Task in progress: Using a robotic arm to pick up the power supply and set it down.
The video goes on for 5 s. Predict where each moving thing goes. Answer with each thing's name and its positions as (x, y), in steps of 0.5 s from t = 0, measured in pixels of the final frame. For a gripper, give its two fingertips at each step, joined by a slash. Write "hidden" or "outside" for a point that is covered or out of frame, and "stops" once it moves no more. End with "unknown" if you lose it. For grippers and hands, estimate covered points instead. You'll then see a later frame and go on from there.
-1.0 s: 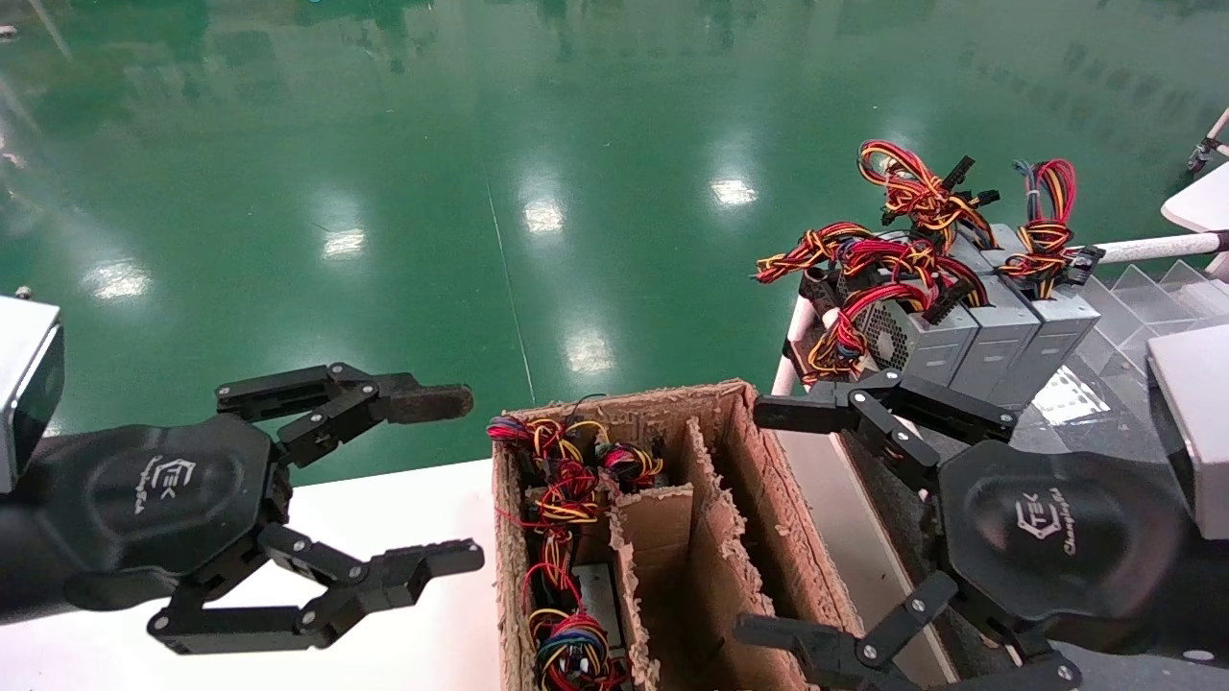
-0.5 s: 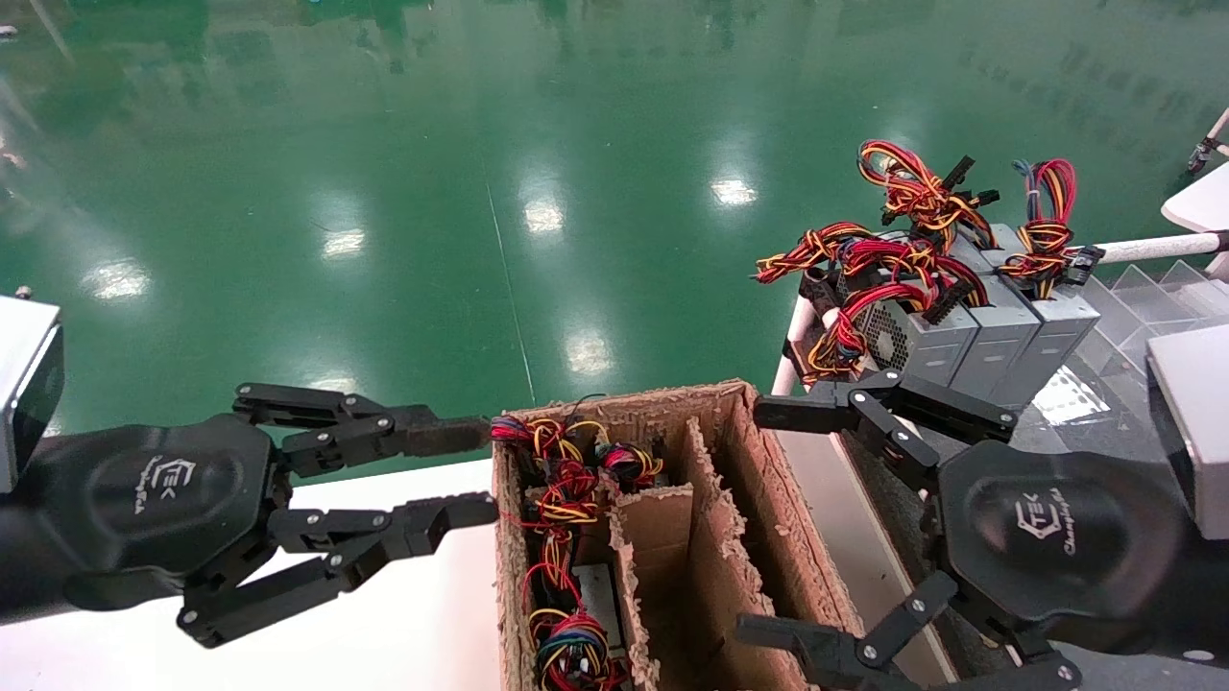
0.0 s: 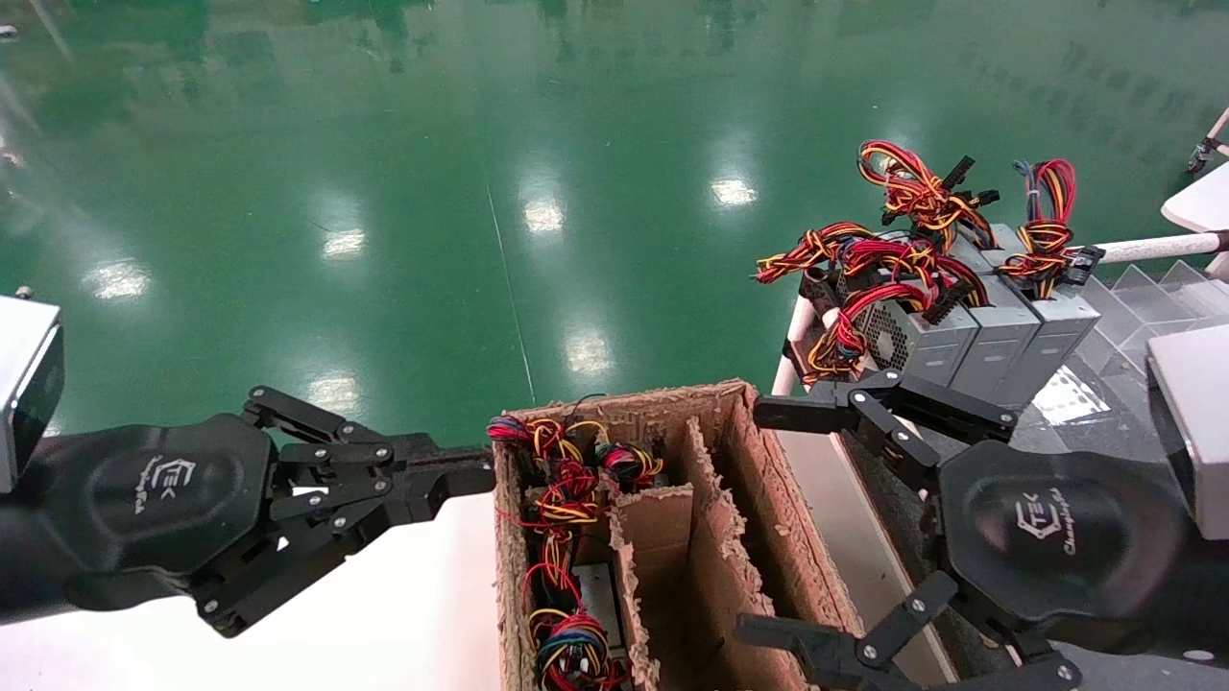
grey power supply with coloured cables: (582, 676) (582, 676) (582, 676) (582, 676) (582, 676) (582, 676) (582, 676) (580, 678) (580, 681) (599, 641) (655, 499)
robot's left gripper: (496, 480)/(495, 452) (497, 472)/(496, 459) (495, 492)/(493, 441) (481, 537)/(478, 407) (462, 571)/(461, 386) stops
robot's right gripper: (742, 624)/(752, 452) (742, 624)/(752, 452) (737, 617)/(750, 454) outside/(689, 547) outside/(618, 626) outside/(584, 605) outside/(573, 624) (560, 679)/(568, 649) (558, 659)/(561, 648) (576, 555)/(580, 545) (686, 369)/(690, 361)

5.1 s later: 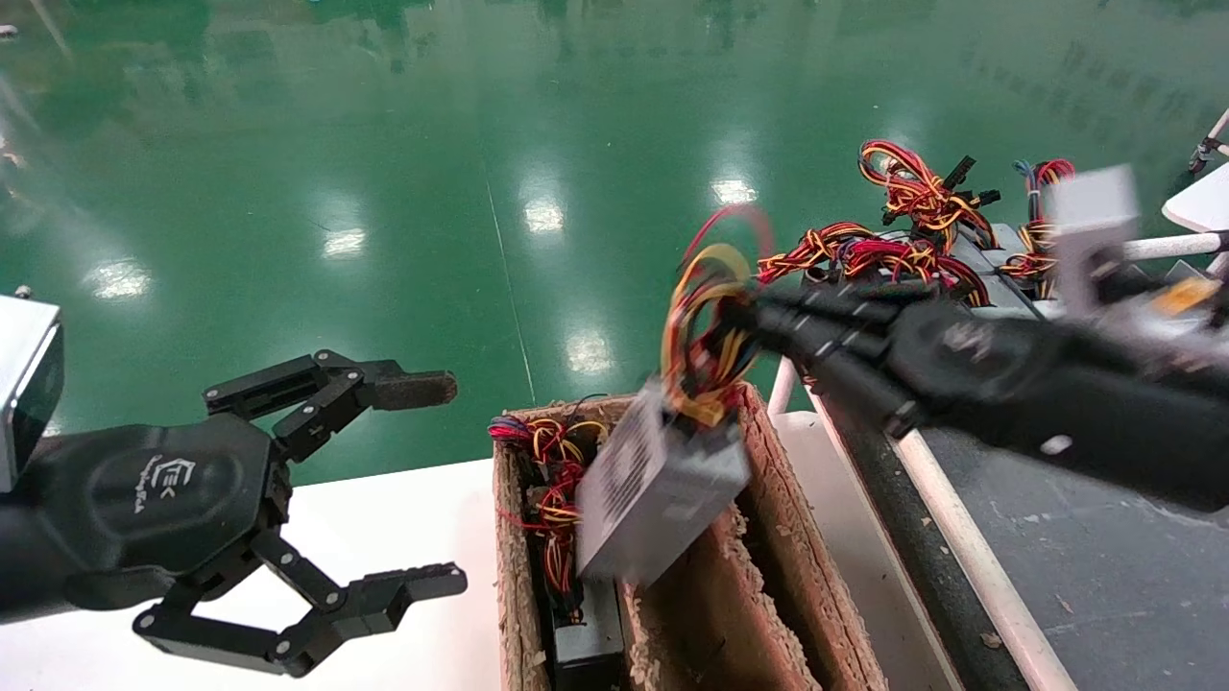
grey power supply with coloured cables: (666, 470) (817, 445) (967, 421) (1038, 418) (1056, 431) (1074, 444) (1042, 453) (977, 410) (956, 387) (963, 391) (965, 395)
robot's right gripper: (720, 334)/(724, 326) (892, 244)/(896, 237) (1056, 252)/(1061, 246) (1127, 296)/(1132, 290) (1155, 305)/(1161, 300) (1167, 314)/(1173, 309) (1083, 337)/(1088, 332) (984, 305)/(989, 300) (951, 276)/(956, 271) (952, 287)/(959, 280) (964, 307)/(984, 289)

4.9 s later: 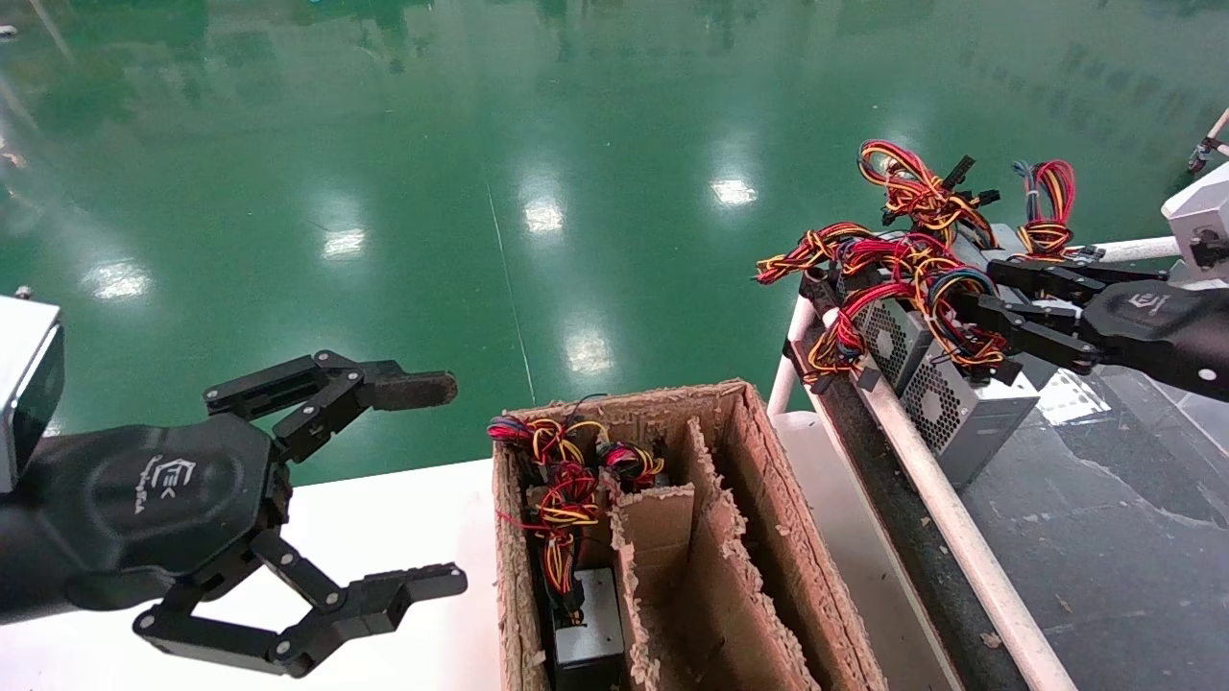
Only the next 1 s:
robot's right gripper: (959, 304)/(976, 289) (995, 284)/(1034, 251) (974, 276)/(1025, 224)

